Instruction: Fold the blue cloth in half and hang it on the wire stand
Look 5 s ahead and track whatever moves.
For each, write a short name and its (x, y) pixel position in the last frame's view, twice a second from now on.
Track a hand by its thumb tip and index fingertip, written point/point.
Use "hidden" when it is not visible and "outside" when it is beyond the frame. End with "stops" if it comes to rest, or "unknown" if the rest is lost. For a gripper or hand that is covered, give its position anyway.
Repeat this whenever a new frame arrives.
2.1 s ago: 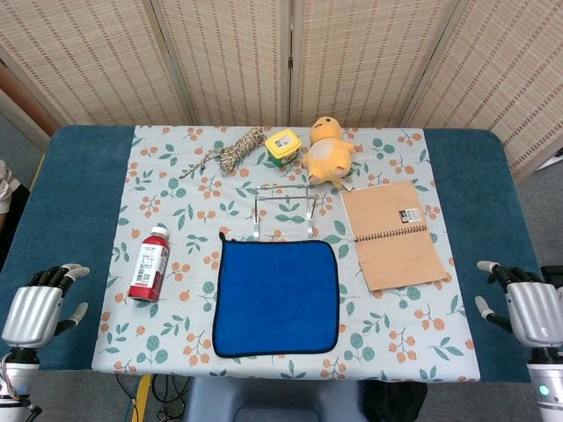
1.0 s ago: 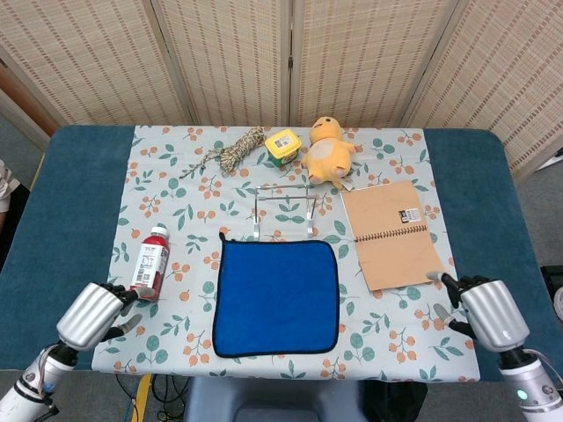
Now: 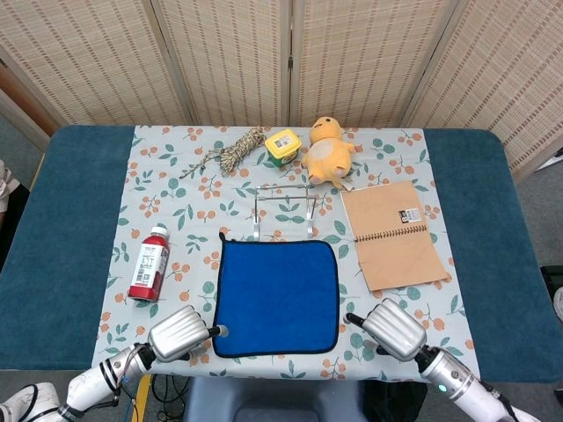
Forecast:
left robot hand: (204, 347)/(225, 333) (213, 350)/(231, 340) (218, 348)/(233, 340) (223, 346)/(231, 342) (224, 346)/(228, 345) (226, 346)/(229, 346) (224, 346)/(227, 345) (223, 345)/(226, 345) (223, 345)/(226, 345) (224, 338)/(228, 338) (227, 314)/(233, 311)
right robot hand: (365, 343)/(346, 320) (363, 342)/(342, 320) (364, 343)/(344, 321) (364, 344)/(344, 321) (356, 351)/(336, 329) (343, 347)/(325, 328) (335, 344)/(318, 329) (328, 340)/(313, 329) (322, 337)/(312, 330) (322, 333)/(315, 328) (325, 315)/(319, 308)

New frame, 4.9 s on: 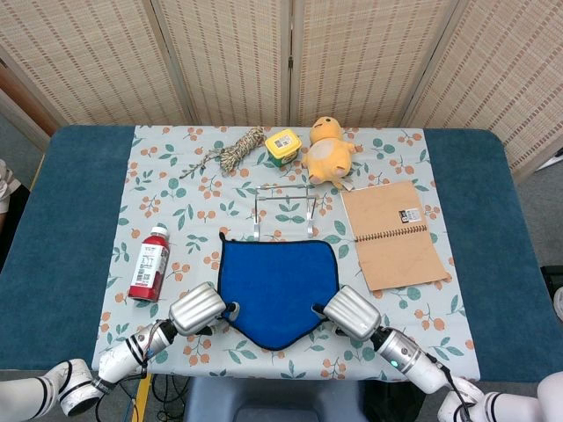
blue cloth with gray back: (278, 289) (278, 278) (279, 271) (280, 268) (280, 266) stops
left robot hand: (227, 320)/(233, 317) (229, 291)/(234, 286) (229, 267)/(233, 261) (225, 255)/(229, 249) (225, 249)/(229, 242) (226, 245)/(230, 237) (223, 246)/(231, 229) (214, 247)/(226, 218) (202, 247)/(212, 208) (188, 251)/(196, 211) (183, 254)/(192, 213)
right robot hand: (325, 320)/(318, 314) (327, 293)/(323, 282) (330, 274)/(327, 262) (334, 260)/(332, 248) (335, 255)/(332, 242) (331, 253)/(327, 241) (331, 253)/(324, 236) (335, 254)/(323, 229) (340, 251)/(325, 225) (334, 255)/(321, 242) (331, 262)/(315, 251)

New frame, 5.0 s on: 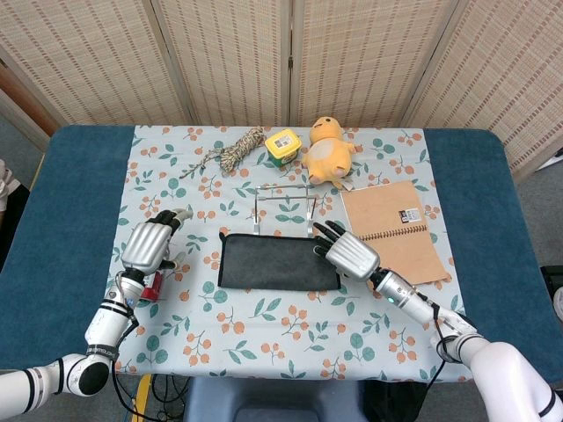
blue cloth with gray back: (280, 263) (280, 263) (280, 263) (280, 263) (279, 263) (278, 262) (279, 263) (279, 263) (278, 261) (285, 257) (330, 244)
right robot hand: (331, 262)/(315, 251) (337, 263)/(322, 252) (333, 266)/(319, 254) (327, 266)/(311, 254) (321, 265)/(305, 254) (319, 263)/(306, 253) (320, 265)/(311, 258) (320, 266)/(314, 262) (319, 259)/(313, 254) (321, 247)/(313, 242) (341, 221)/(333, 214)

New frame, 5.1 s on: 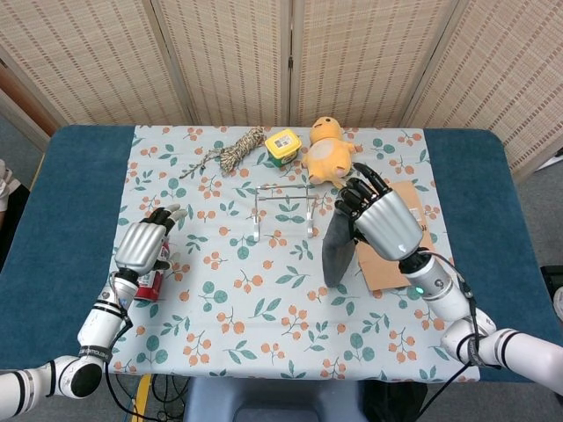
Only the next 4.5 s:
blue cloth with gray back: (340, 241) (322, 233) (301, 219) (293, 206) (291, 199) (287, 194) (286, 198) (287, 211) stops
left robot hand: (175, 256)/(186, 213) (174, 257)/(184, 214) (170, 258)/(179, 215) (169, 259)/(177, 217) (168, 260)/(176, 218) (166, 261)/(174, 219) (163, 262)/(171, 220) (162, 262)/(170, 220) (157, 263)/(166, 219) (151, 262)/(160, 218)
right robot hand: (346, 215)/(338, 207) (332, 202)/(324, 195) (309, 182)/(301, 175) (298, 163)/(289, 156) (291, 151)/(283, 142) (281, 148)/(273, 136) (276, 150)/(268, 129) (275, 155)/(264, 114) (287, 160)/(274, 116) (329, 190)/(324, 164)

